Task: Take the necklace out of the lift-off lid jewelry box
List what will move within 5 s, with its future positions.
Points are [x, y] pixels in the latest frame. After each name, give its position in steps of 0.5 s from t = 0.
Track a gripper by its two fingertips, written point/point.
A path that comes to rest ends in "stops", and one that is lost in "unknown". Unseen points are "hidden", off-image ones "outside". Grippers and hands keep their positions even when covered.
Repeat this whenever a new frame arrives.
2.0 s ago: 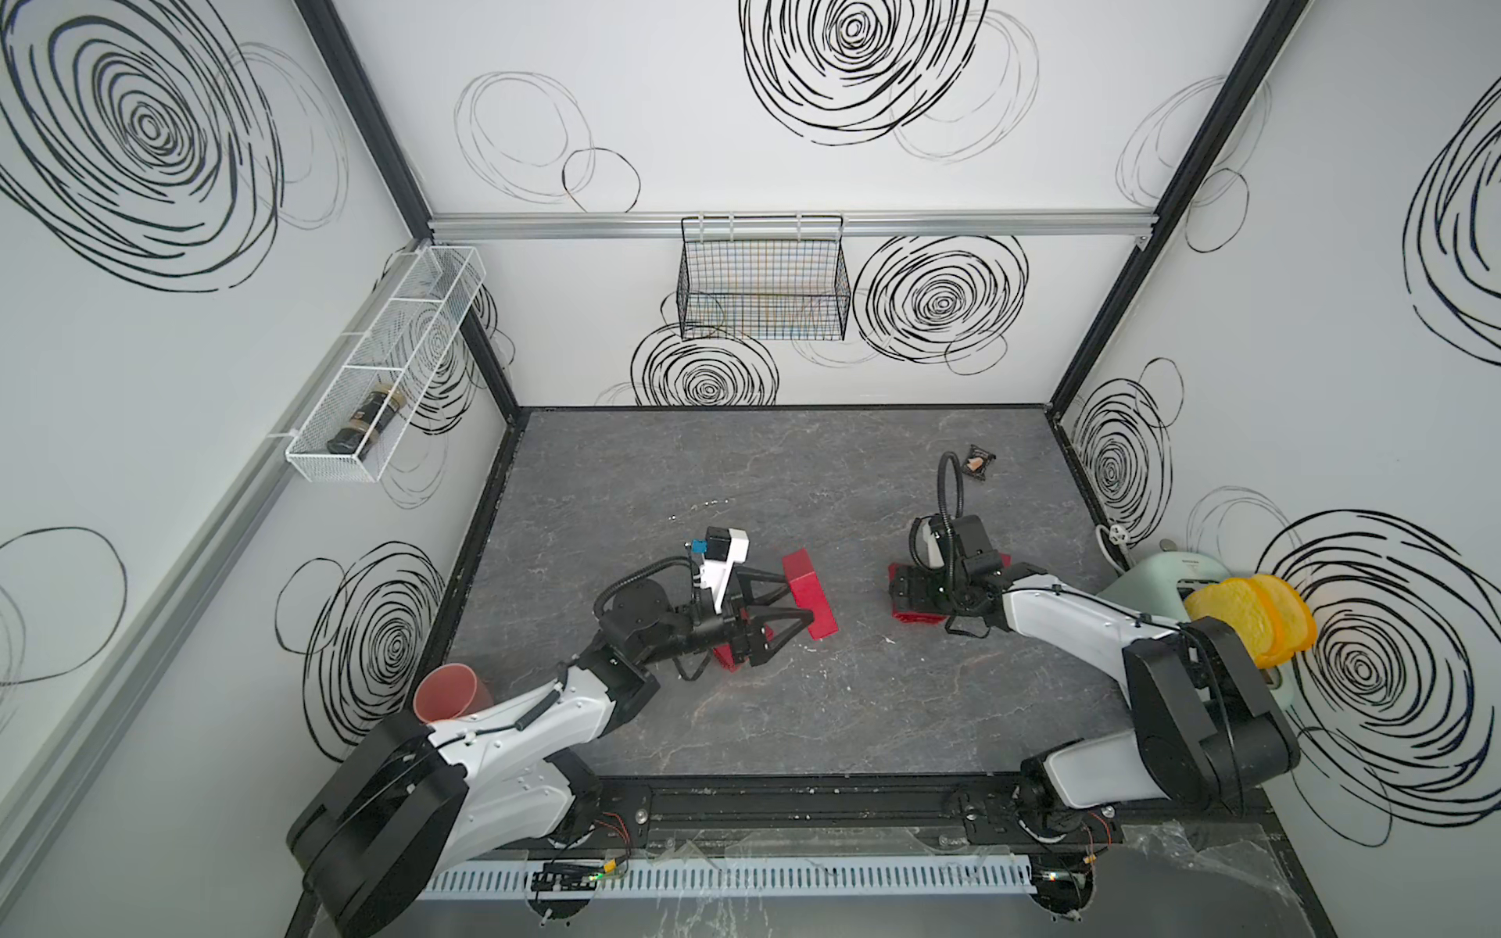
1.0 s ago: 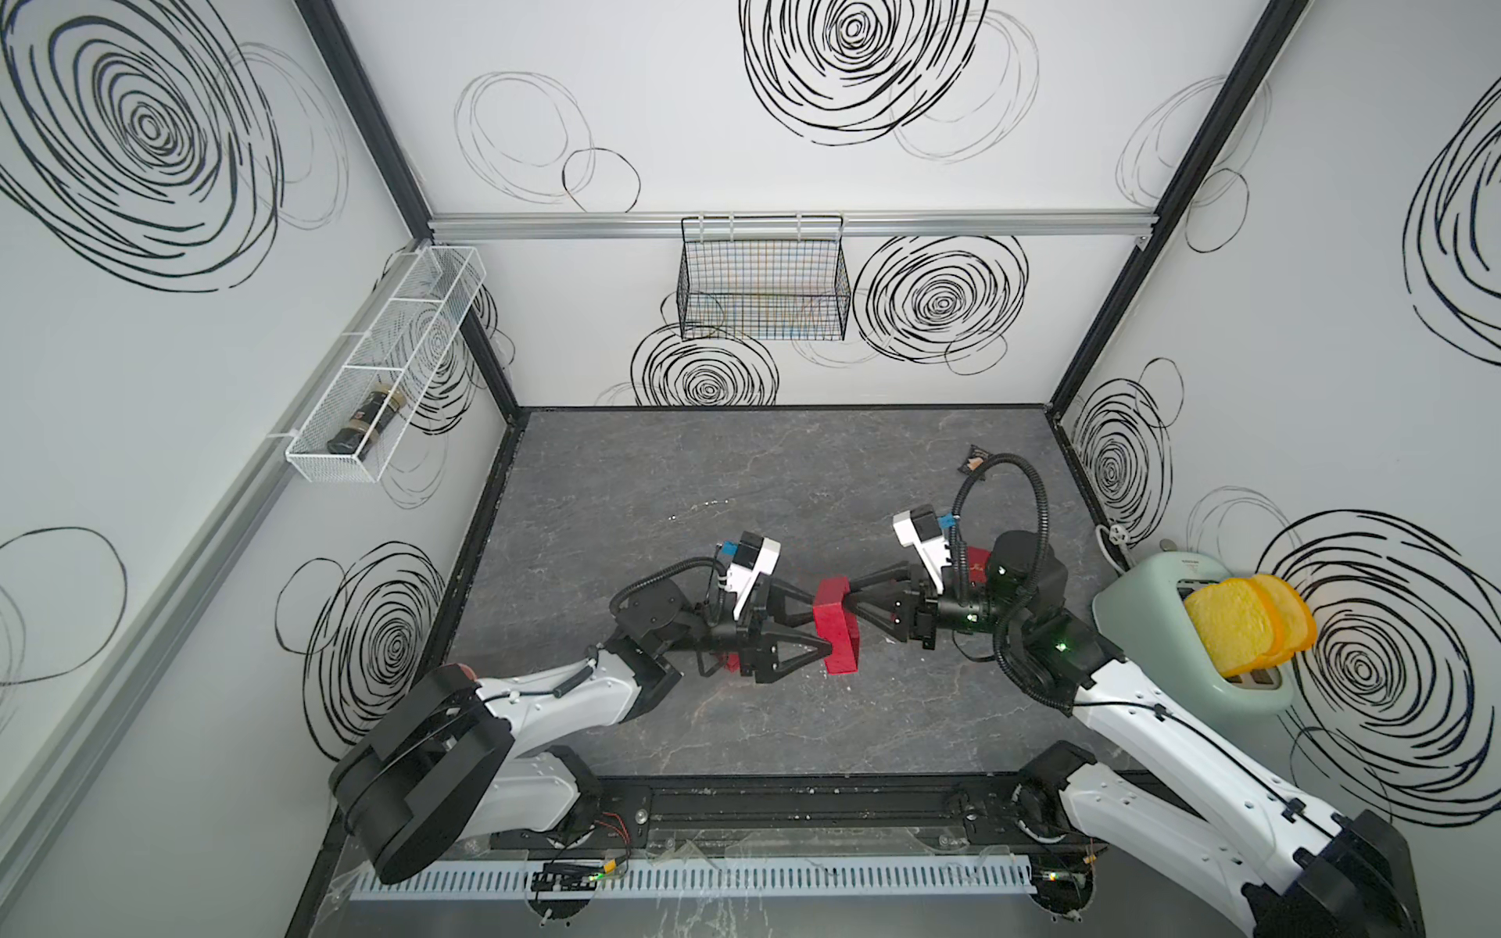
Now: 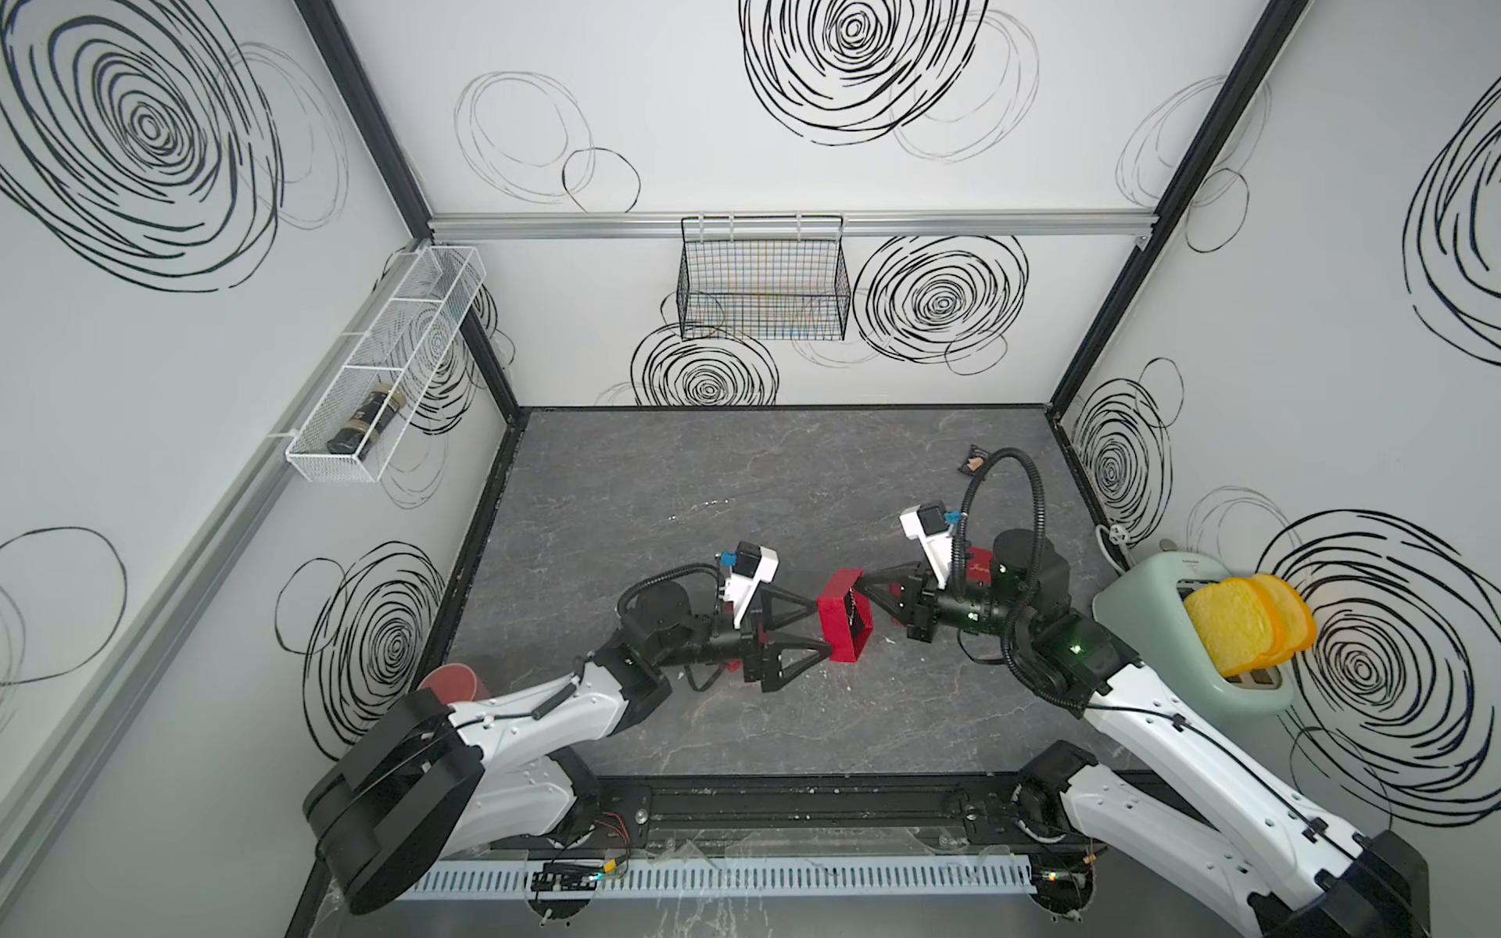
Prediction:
left gripper: [818, 605]/[830, 652] [801, 619]/[819, 654] [783, 632]/[809, 656] [774, 640]/[802, 659] [772, 642]/[799, 659] [773, 643]/[799, 660] [777, 643]/[803, 661] [785, 644]/[811, 661] [793, 644]/[818, 661] [803, 640]/[827, 657] [817, 627]/[836, 645]
right gripper: [858, 579]/[858, 586] [857, 591]/[862, 606] [856, 603]/[866, 625] [848, 609]/[860, 637] [830, 618]/[846, 656] [823, 623]/[841, 664] [826, 623]/[844, 661] [832, 619]/[849, 655] [838, 616]/[853, 649] [841, 613]/[853, 639] [840, 609]/[847, 625]

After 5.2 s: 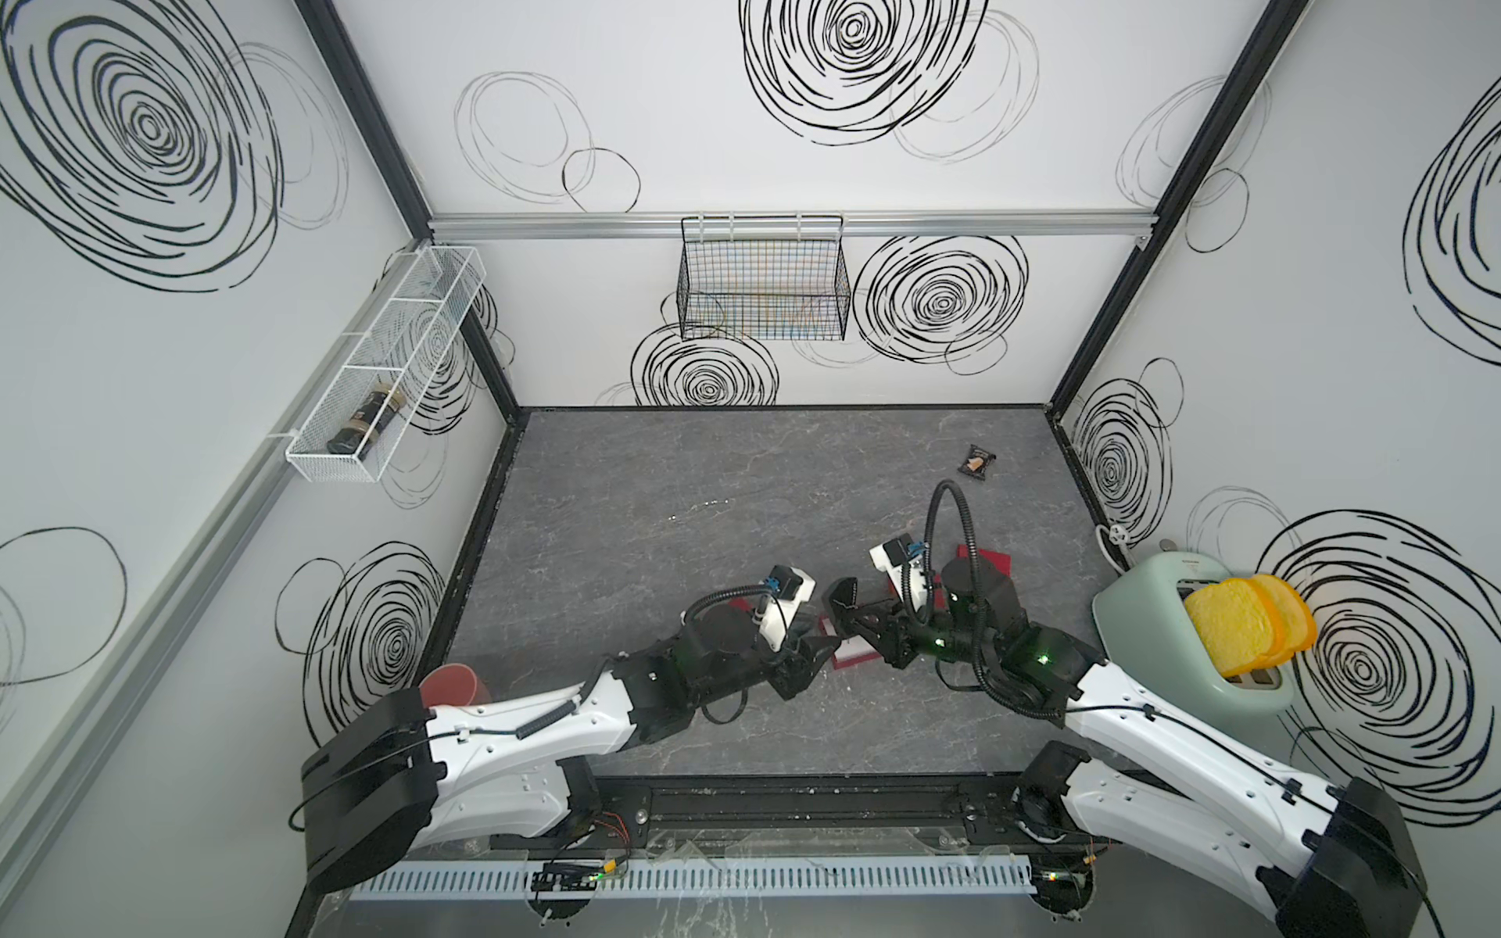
black foam insert: [844, 605] [843, 604] [840, 603] [836, 601] [820, 585] [827, 590] [838, 598] [845, 603] [852, 608] stops
thin silver necklace: hidden hidden hidden hidden [821, 582] [832, 591] [843, 600] [852, 605] [858, 611] stops
left gripper: [823, 621]/[840, 640] [829, 621]/[844, 642] [833, 623]/[848, 639] [831, 620]/[845, 632] [817, 608]/[827, 616] [819, 614]/[827, 623] [825, 622]/[833, 635] [831, 624]/[841, 646] [833, 624]/[844, 651] [822, 615]/[831, 633] [811, 605]/[817, 615]
right gripper: [840, 607]/[844, 619] [840, 609]/[844, 619] [840, 610]/[844, 619] [840, 608]/[844, 617] [858, 600]/[850, 613] [870, 601]/[863, 613] [876, 604]/[873, 615] [878, 607]/[875, 616] stops

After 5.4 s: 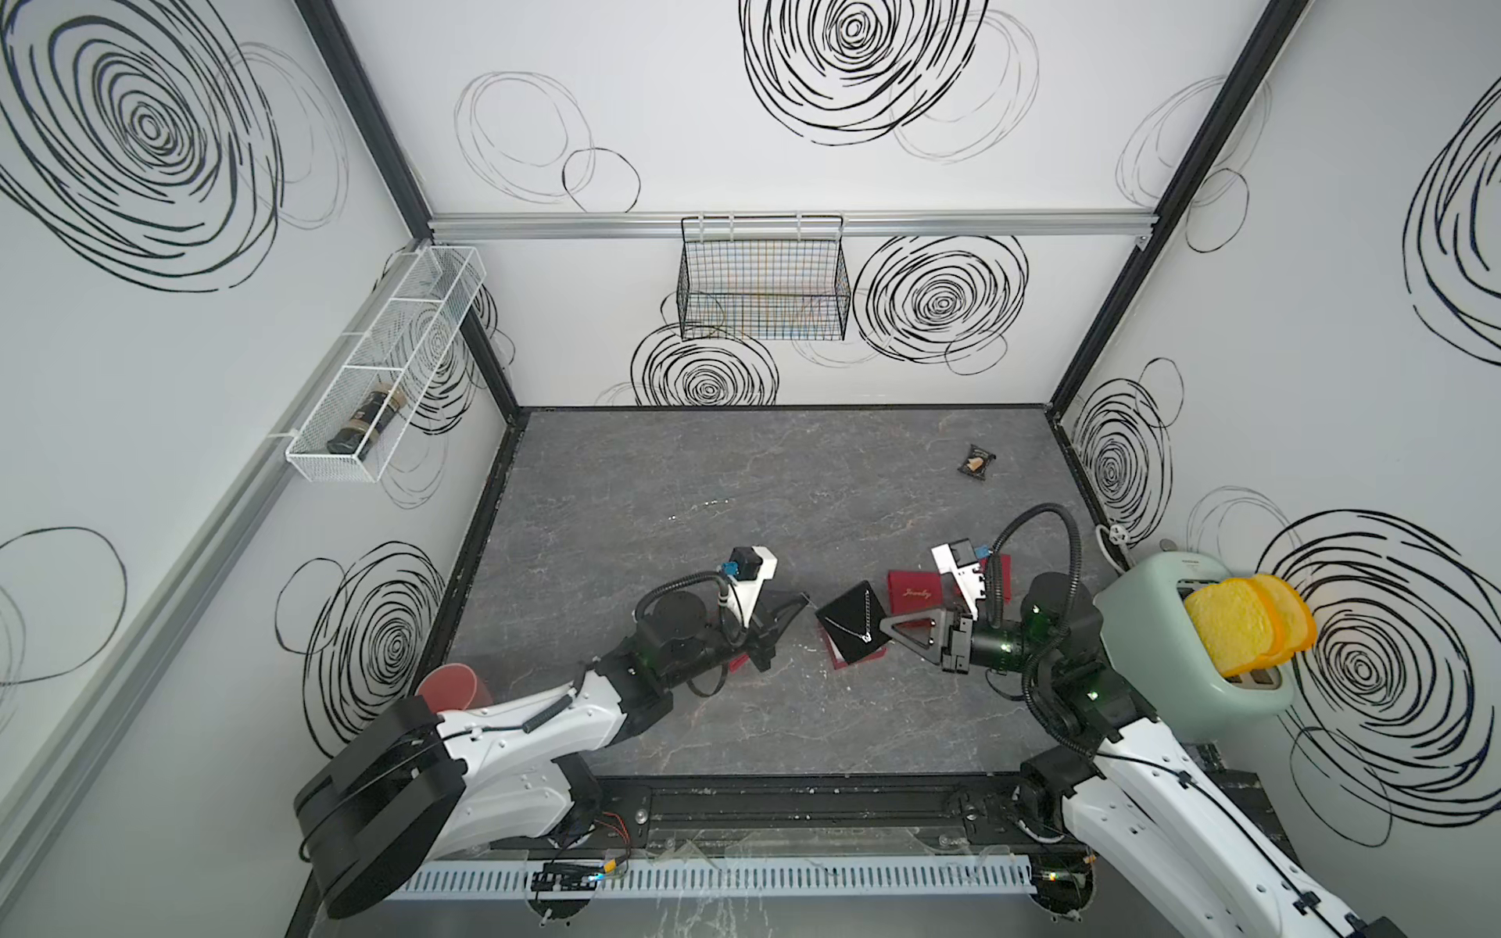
black foam insert: [854, 624] [851, 655] [842, 673] [833, 686] [839, 673] [856, 642] [869, 629] [873, 624] stops
thin silver necklace: [856, 624] [796, 589] [782, 539] [770, 501] [765, 511] [732, 521] hidden hidden hidden hidden hidden
left gripper: [802, 598]/[807, 600] [784, 555]/[788, 558] [776, 507]/[779, 511] [769, 473]/[771, 478] [768, 490]/[770, 497] [725, 502]/[727, 511] [678, 527]/[680, 543] [690, 559]/[695, 578] [742, 595]/[750, 616] [793, 630]/[806, 653] [820, 644]/[833, 666]
right gripper: [882, 619]/[882, 626] [876, 652]/[877, 659] [866, 669]/[869, 676] [859, 679]/[861, 686] [864, 669]/[866, 676] [880, 643]/[882, 650] [891, 633]/[894, 640] [894, 628]/[897, 635] stops

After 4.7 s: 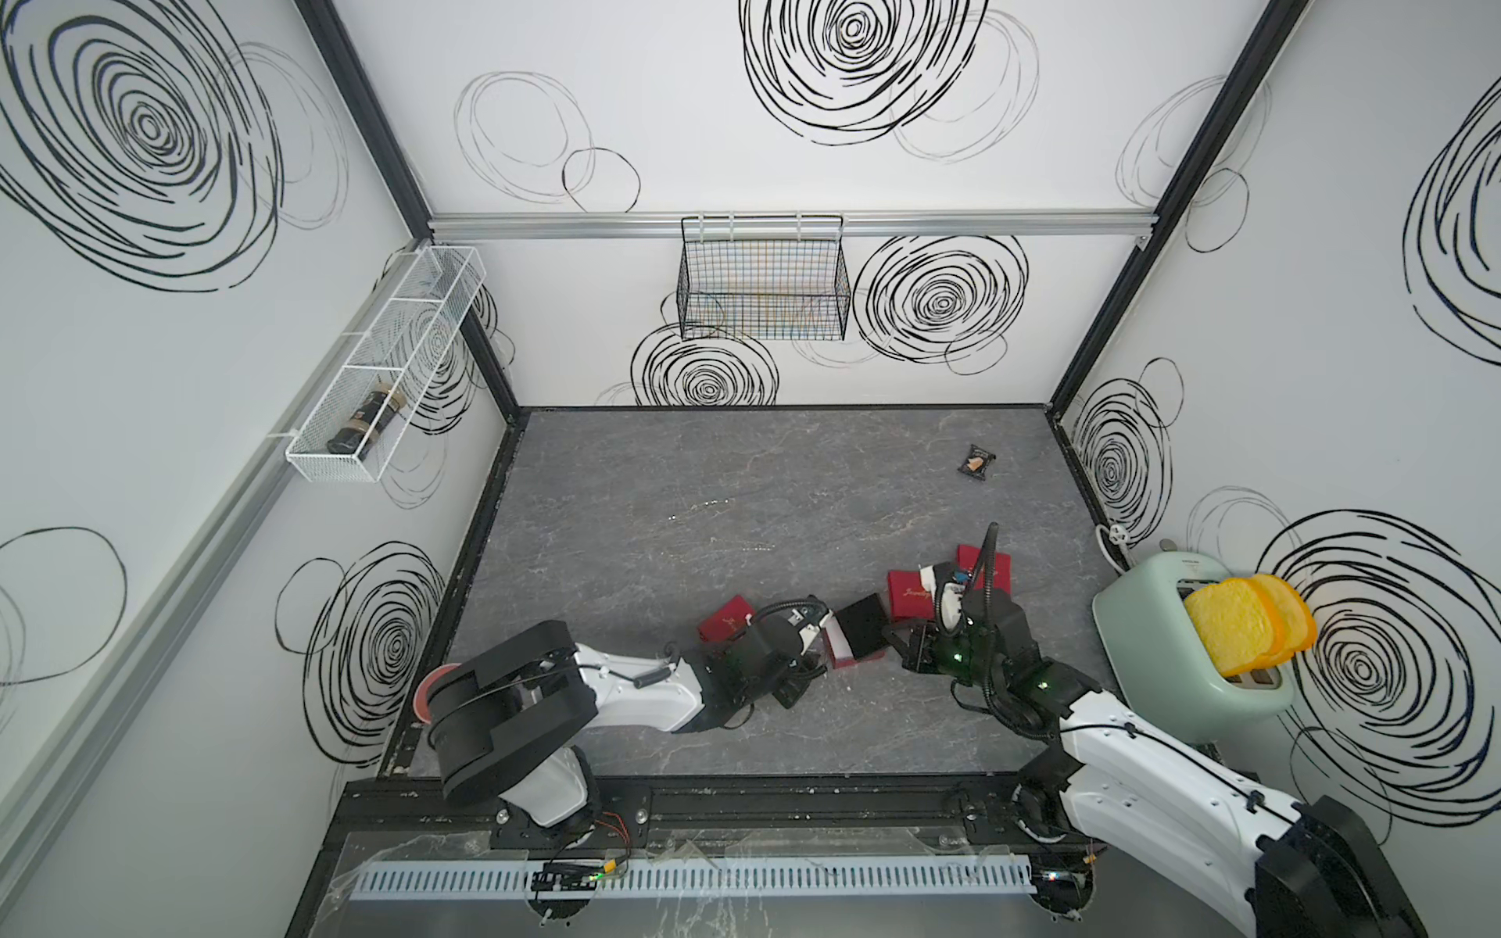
left gripper: [814, 645]/[828, 668] [824, 643]/[836, 664] [831, 641]/[843, 664] [831, 638]/[842, 664] [830, 635]/[840, 659] [831, 633]/[838, 654] [832, 630]/[839, 651] [833, 628]/[840, 649] [833, 626]/[840, 647] [816, 625]/[827, 644] [804, 619]/[817, 634]
right gripper: [886, 626]/[891, 635] [886, 618]/[891, 628] [885, 620]/[889, 630] [882, 629]/[889, 640] [884, 632]/[891, 650] [884, 631]/[892, 655] [874, 623]/[883, 650] [868, 616]/[879, 646] stops

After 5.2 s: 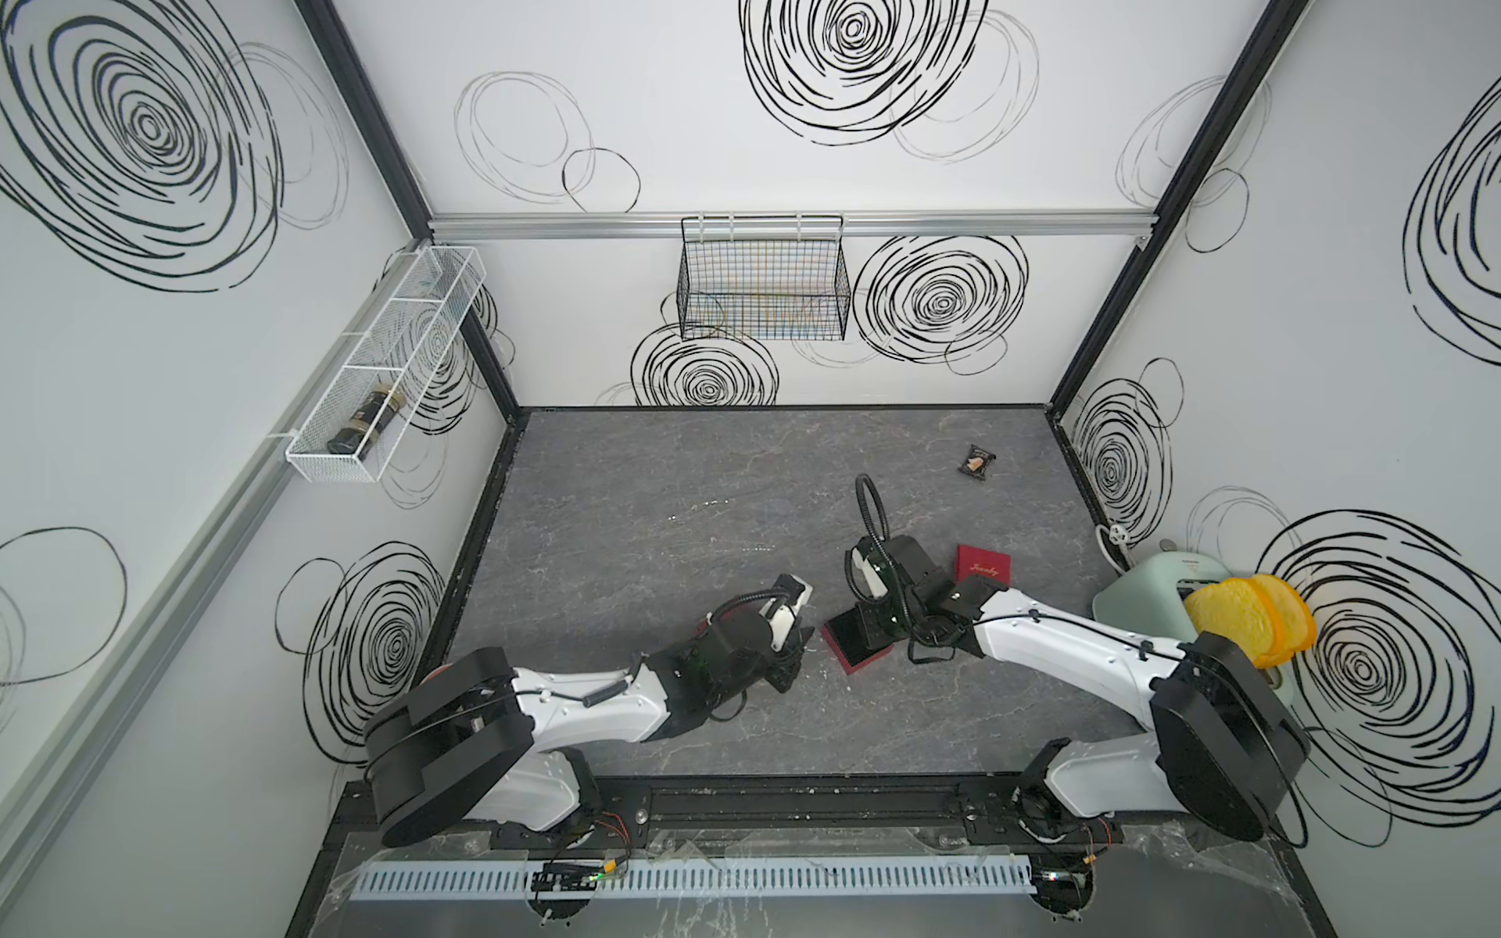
red jewelry box lid: hidden hidden hidden hidden [915, 600] [915, 600] [915, 600] [904, 600] [861, 602] [863, 620] [861, 624]
left gripper: [800, 617]/[814, 631] [788, 618]/[805, 631] [778, 621]/[799, 633] [778, 625]/[804, 641] [776, 632]/[809, 651] [776, 634]/[809, 653] [776, 635]/[809, 655] [777, 638]/[810, 659] [784, 650]/[813, 671] [799, 650]/[824, 671] [812, 644]/[829, 665]
right gripper: [858, 610]/[875, 645] [845, 616]/[863, 648] [838, 617]/[857, 648] [866, 592]/[878, 625] [897, 571]/[902, 614] [895, 575]/[899, 618] [891, 576]/[896, 618] [882, 577]/[891, 617] [844, 592]/[861, 629] [844, 607]/[863, 644] [844, 610]/[861, 647]

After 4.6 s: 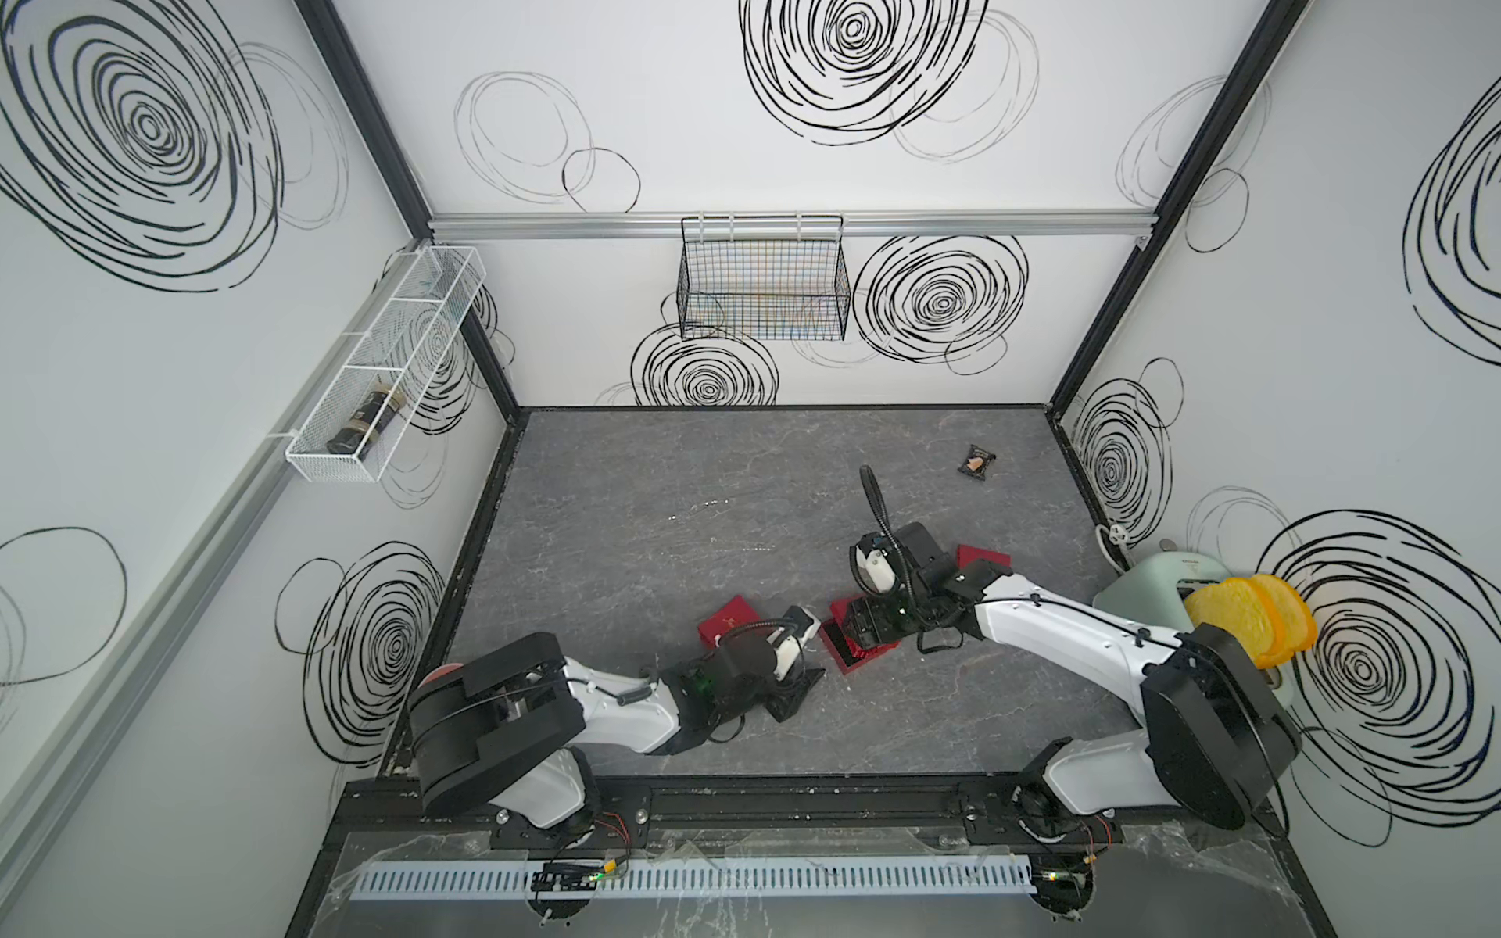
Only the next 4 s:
red jewelry box lid: [863, 624] [861, 624] [861, 626] [861, 626] [854, 630] [849, 633] [846, 633] [838, 632] [828, 638]
left gripper: [802, 650]/[826, 671] [814, 643]/[830, 664] [821, 638]/[835, 661] [818, 635]/[833, 657] [815, 630]/[827, 654] [811, 625]/[823, 651] [809, 621]/[821, 649] [804, 616]/[816, 641] [793, 614]/[807, 635]

